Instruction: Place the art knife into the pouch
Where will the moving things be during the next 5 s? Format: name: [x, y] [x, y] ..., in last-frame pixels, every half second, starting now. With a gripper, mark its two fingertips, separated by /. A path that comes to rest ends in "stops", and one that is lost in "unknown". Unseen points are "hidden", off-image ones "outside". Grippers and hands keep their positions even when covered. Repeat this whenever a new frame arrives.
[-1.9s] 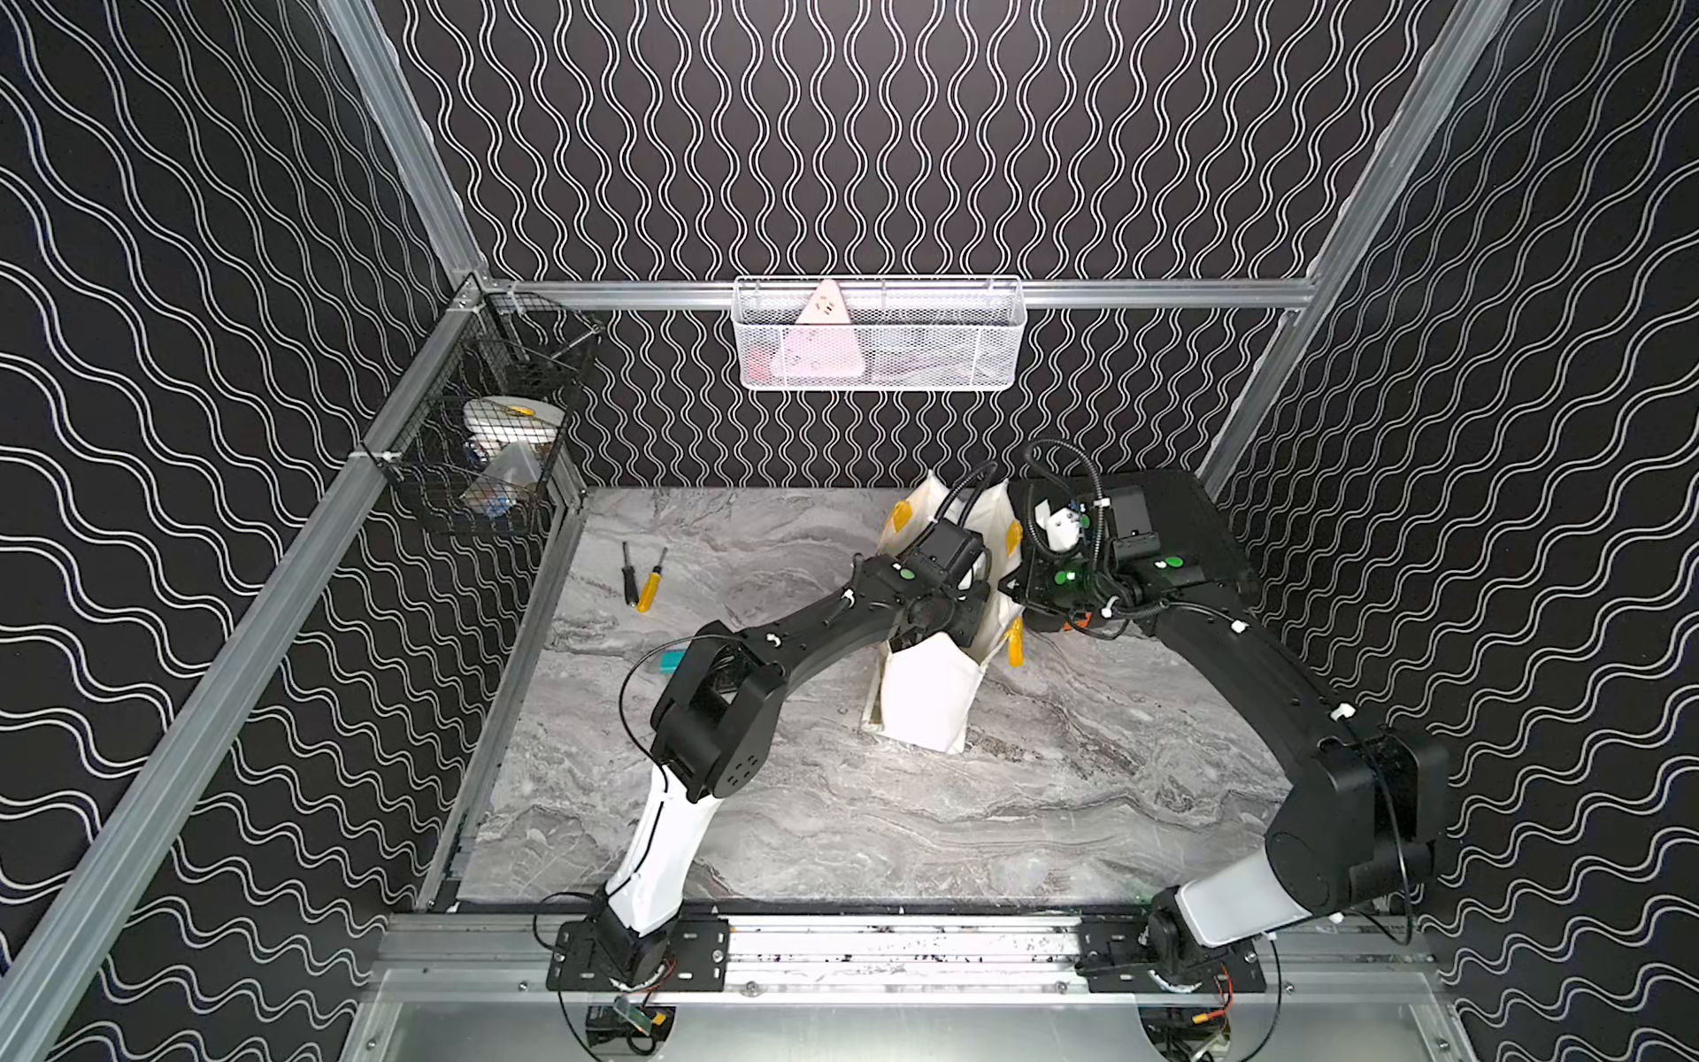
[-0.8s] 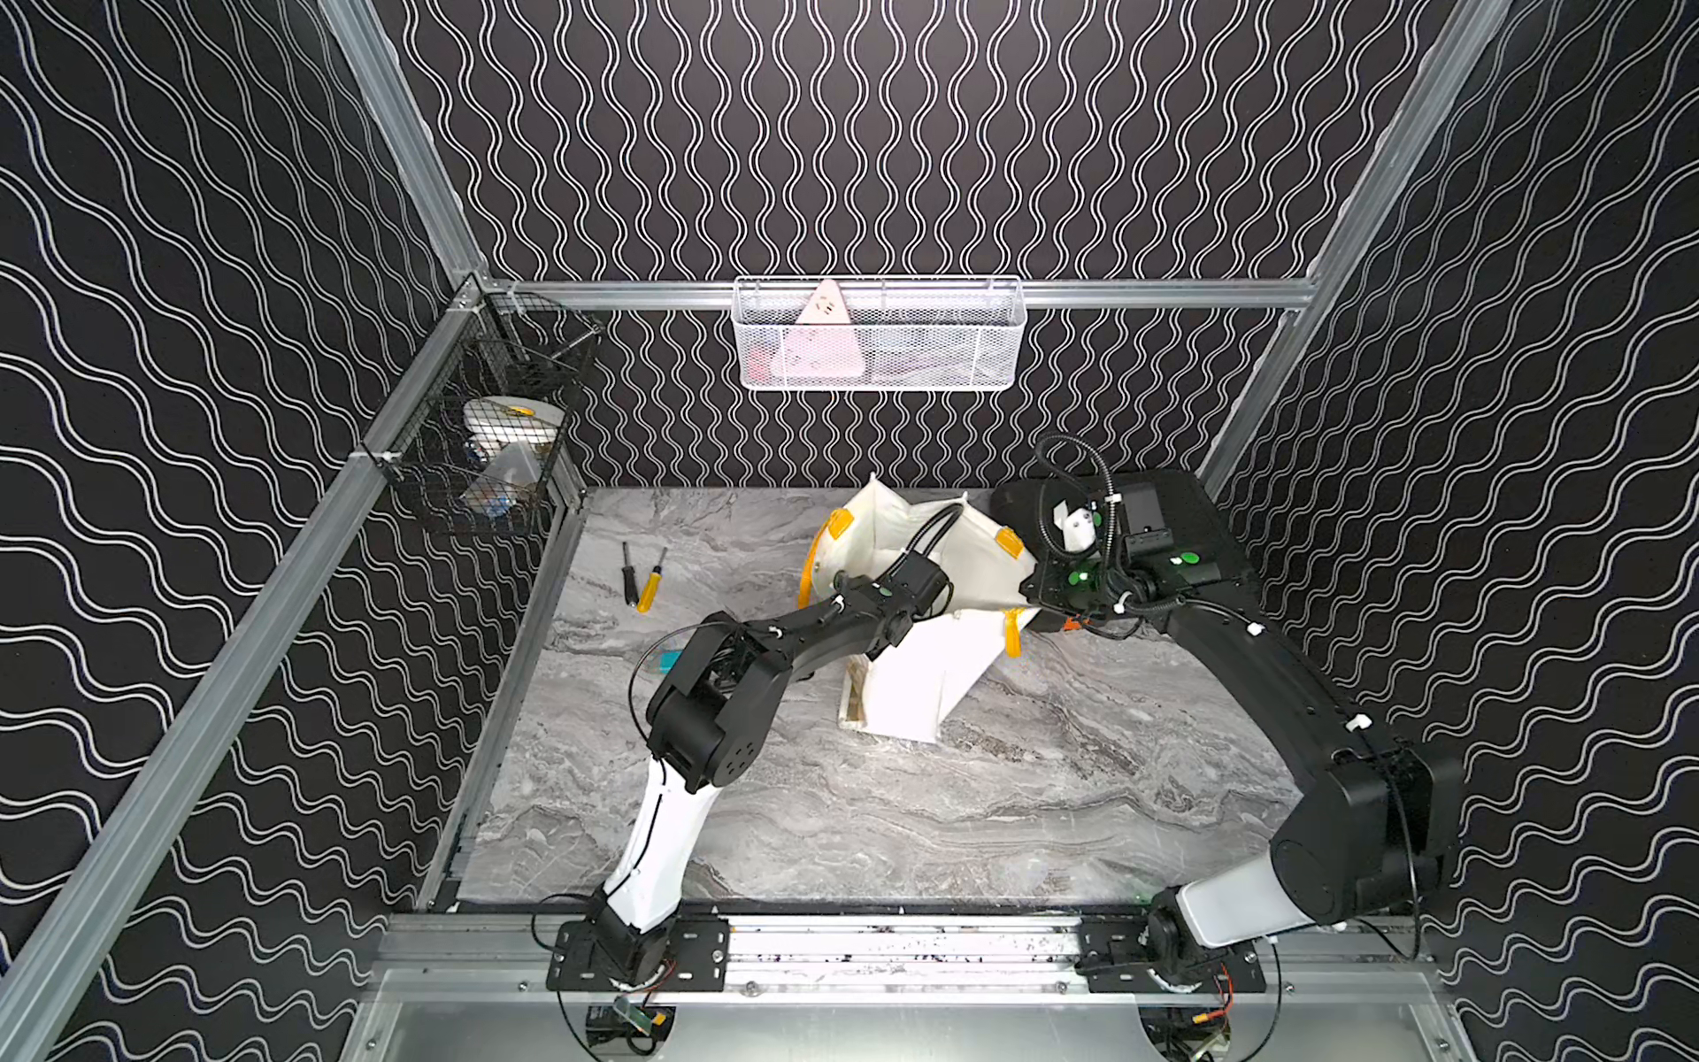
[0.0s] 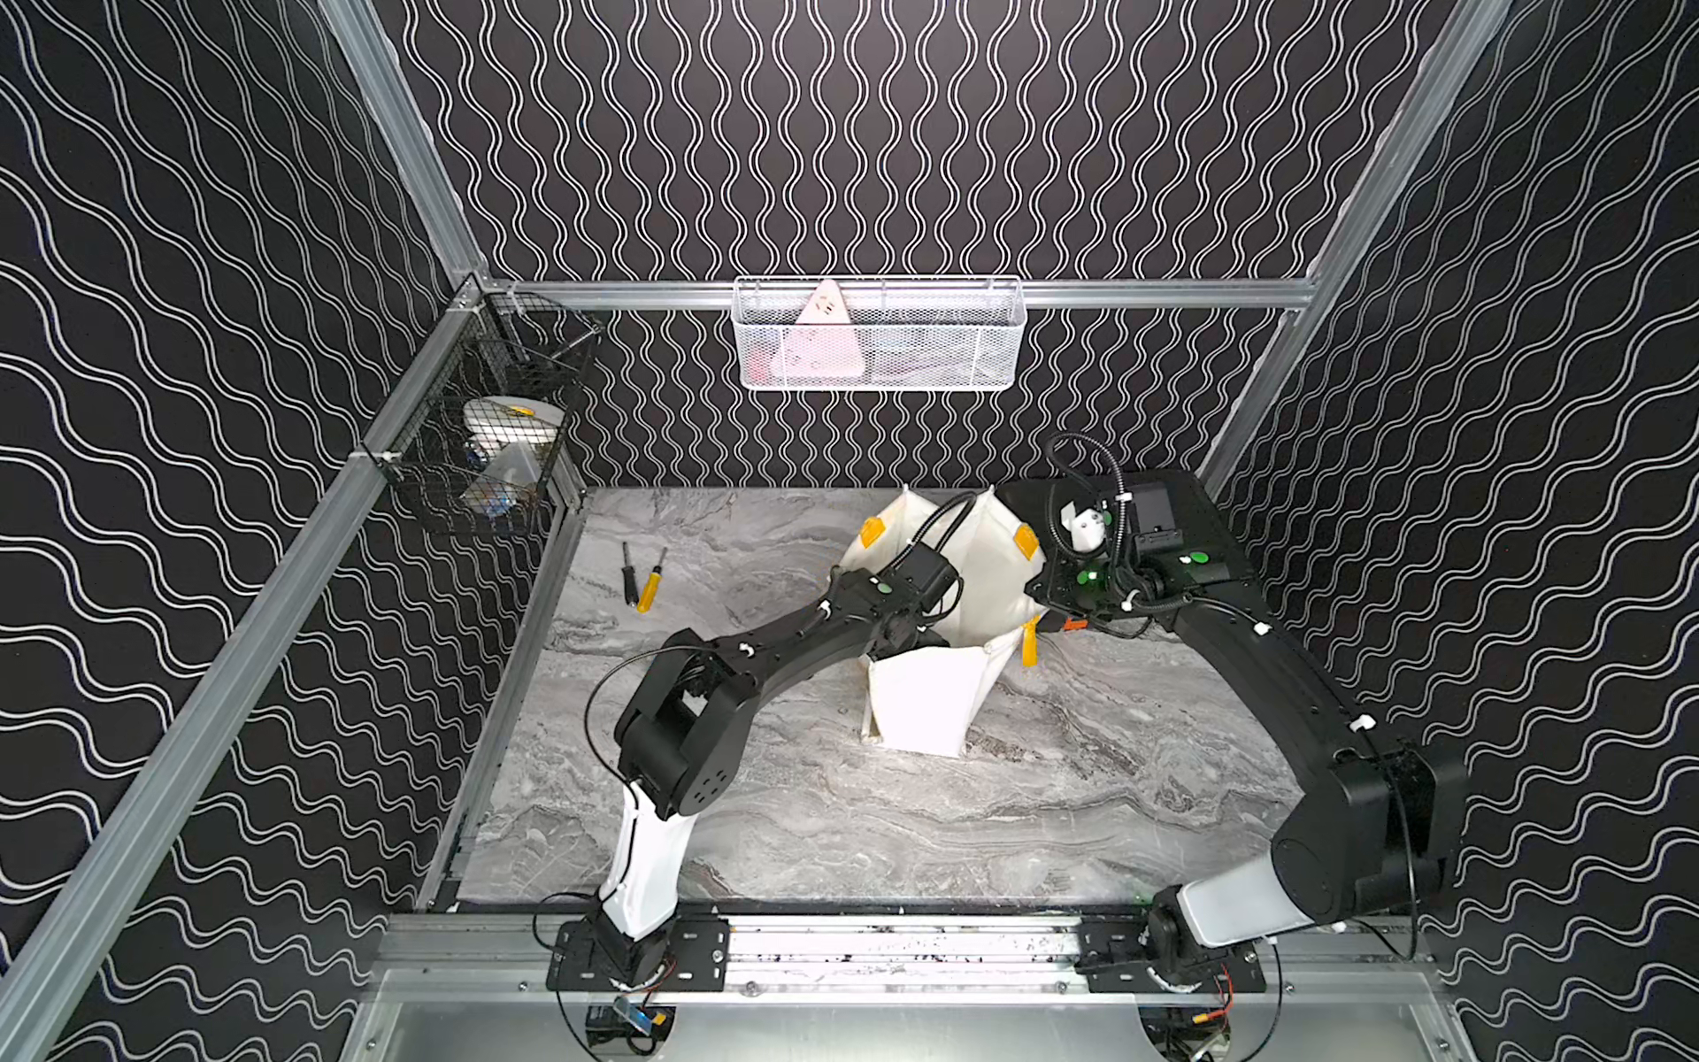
black art knife: hidden [762, 677] [762, 677] [763, 677] [761, 680] [759, 687] [765, 692] [774, 695] [782, 684] [800, 607] [863, 539]
robot's left gripper: [885, 639]/[927, 665] [893, 565]/[951, 594] [762, 578]/[826, 590] [730, 655]/[789, 655] [739, 674]/[794, 672] [750, 669]/[799, 665] [768, 678]/[799, 678] [773, 678]/[791, 678] [780, 673]/[798, 674] [788, 573]/[808, 573] [869, 497]/[891, 499]

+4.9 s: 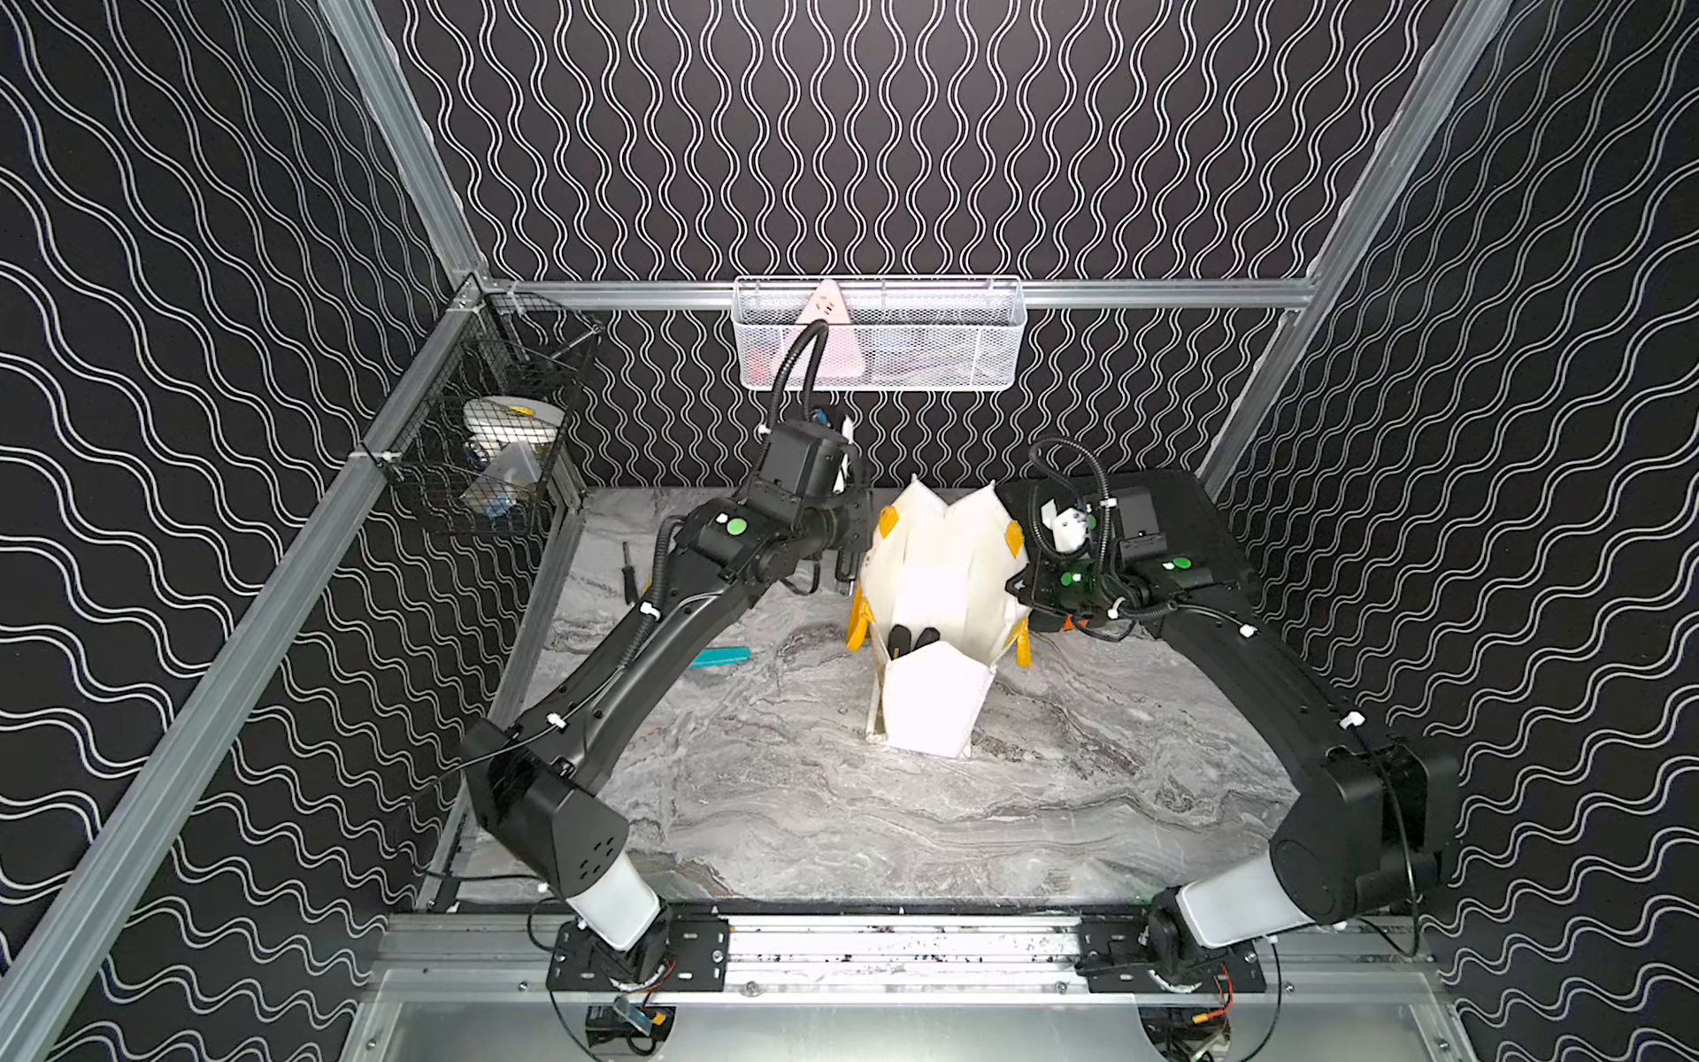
black art knife: [847, 531] [926, 569] [952, 618] [964, 643] hidden hidden hidden hidden hidden [910, 672] [910, 672]
robot's left gripper: [848, 505]/[869, 506] [937, 536]/[956, 539] [960, 609]/[978, 614] [948, 653]/[964, 659] [907, 668]/[923, 675] [877, 661]/[893, 669] [867, 651]/[907, 670] [879, 650]/[924, 669] [906, 611]/[955, 632] [827, 532]/[883, 545] [693, 613]/[746, 599]

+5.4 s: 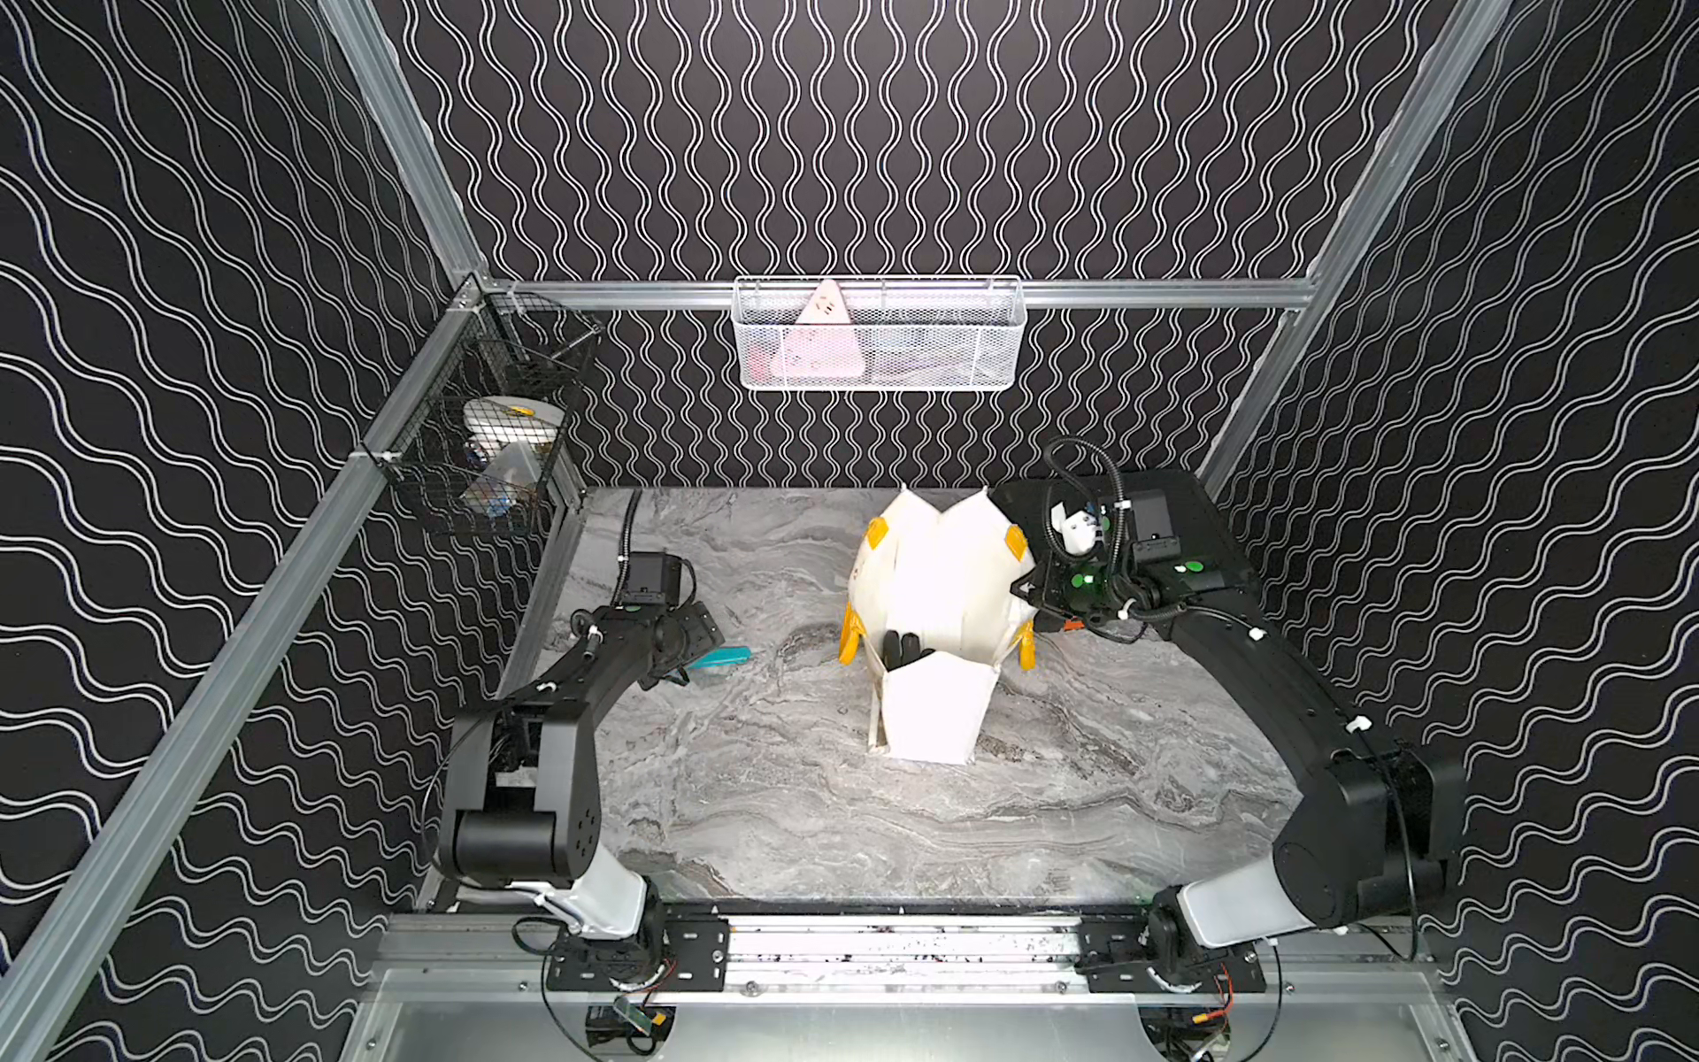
teal art knife: [706, 658] [706, 658] [708, 652] [713, 644] [714, 645] [738, 650] [773, 677] [776, 673] [774, 682] [768, 679] [795, 611]
robot's left gripper: [663, 664]/[710, 635] [662, 682]/[703, 647] [658, 664]/[696, 632] [682, 648]/[724, 628] [697, 651]/[726, 640] [729, 651]/[745, 646] [756, 688]/[789, 684] [764, 674]/[790, 670] [768, 667]/[783, 665] [758, 670]/[775, 669] [782, 592]/[801, 591]

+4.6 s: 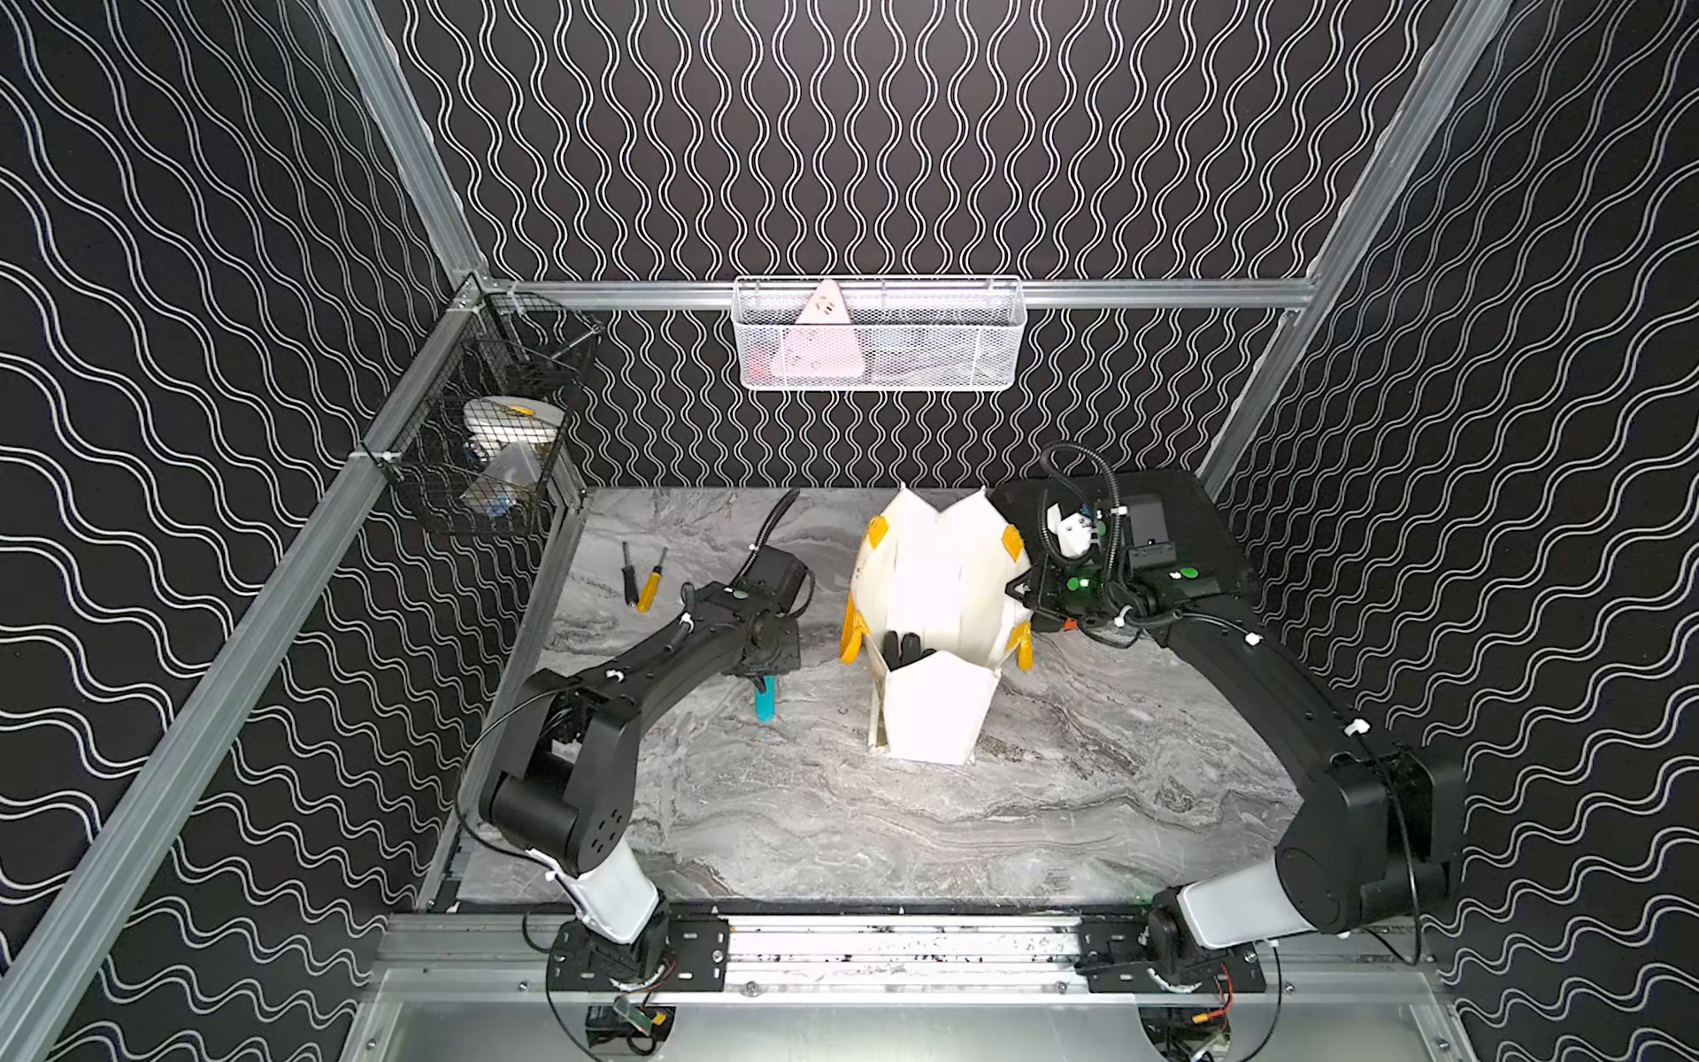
teal art knife: [767, 677] [802, 595] [879, 568] [937, 605] [948, 637] hidden hidden hidden hidden [900, 672] [900, 672]
robot's left gripper: [758, 660]/[776, 659] [795, 568]/[815, 568] [875, 539]/[895, 542] [934, 581]/[953, 585] [944, 616]/[962, 619] [930, 659]/[947, 662] [896, 661]/[912, 664] [874, 662]/[898, 667] [891, 638]/[929, 646] [883, 557]/[927, 564] [760, 558]/[804, 551]

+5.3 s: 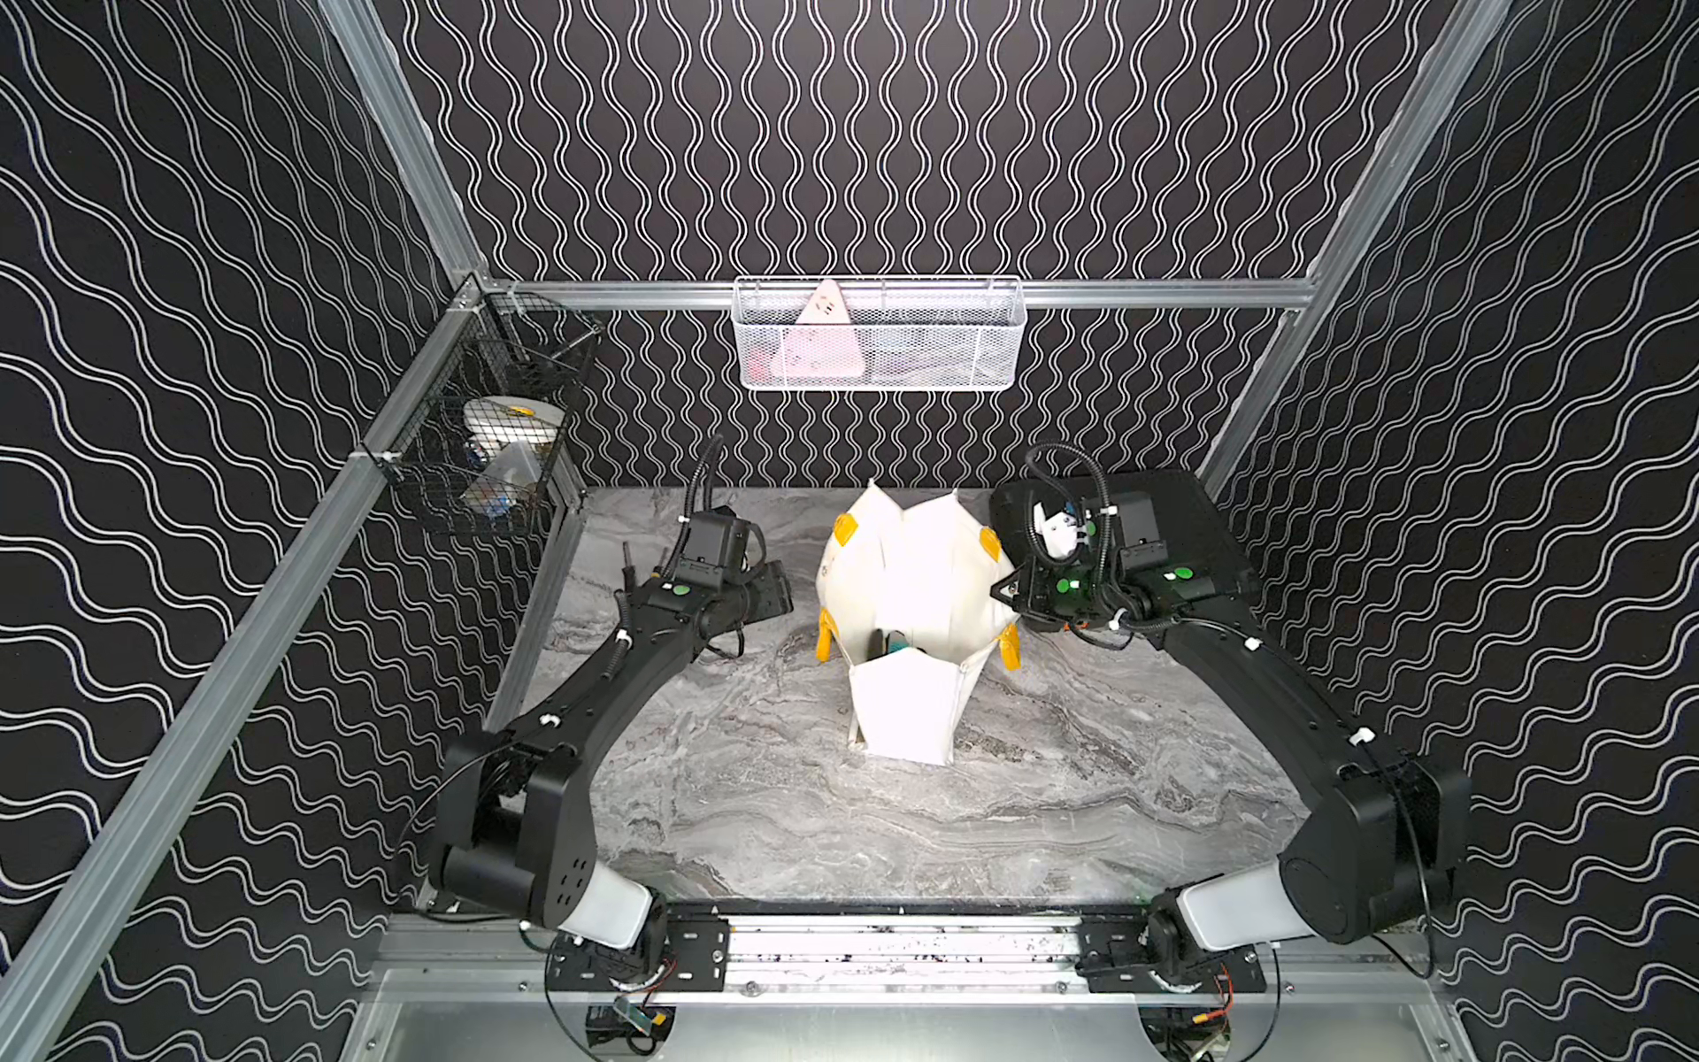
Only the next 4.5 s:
white pouch with yellow handles: [916, 621] [916, 628] [916, 635] [922, 640] [938, 643] [944, 643] [918, 639] [923, 639] [937, 640] [937, 640]
robot's left gripper: [747, 598]/[789, 587] [782, 605]/[819, 595] [855, 601]/[894, 597] [890, 610]/[931, 608] [913, 614]/[955, 615] [897, 618]/[940, 619] [766, 602]/[814, 601] [749, 604]/[795, 604] [709, 614]/[759, 615] [663, 665]/[727, 671]
robot's right gripper: [992, 591]/[994, 591] [966, 583]/[983, 588] [926, 579]/[956, 585] [917, 582]/[950, 587] [919, 579]/[949, 582] [950, 583]/[952, 583] [918, 581]/[970, 581] [935, 573]/[996, 573] [1060, 579]/[1130, 595] [1113, 651]/[1181, 669]

